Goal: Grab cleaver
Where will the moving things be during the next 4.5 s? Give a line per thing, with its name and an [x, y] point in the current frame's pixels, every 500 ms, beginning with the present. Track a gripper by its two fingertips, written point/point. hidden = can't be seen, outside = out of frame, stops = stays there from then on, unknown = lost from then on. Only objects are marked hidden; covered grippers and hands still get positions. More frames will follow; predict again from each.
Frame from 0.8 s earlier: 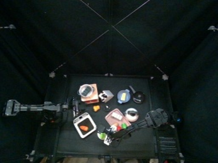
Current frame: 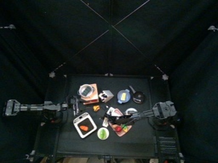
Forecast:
robot's left gripper: [88, 101]/[89, 109] [91, 95]/[92, 102] [95, 89]/[98, 96] [101, 90]/[104, 96] [101, 89]/[104, 95] [98, 84]/[101, 91] [97, 88]/[101, 94] [98, 88]/[102, 94] [99, 89]/[103, 95] [100, 89]/[104, 93]
robot's right gripper: [100, 118]/[102, 113] [104, 99]/[107, 95] [107, 94]/[109, 90] [110, 91]/[111, 90] stops

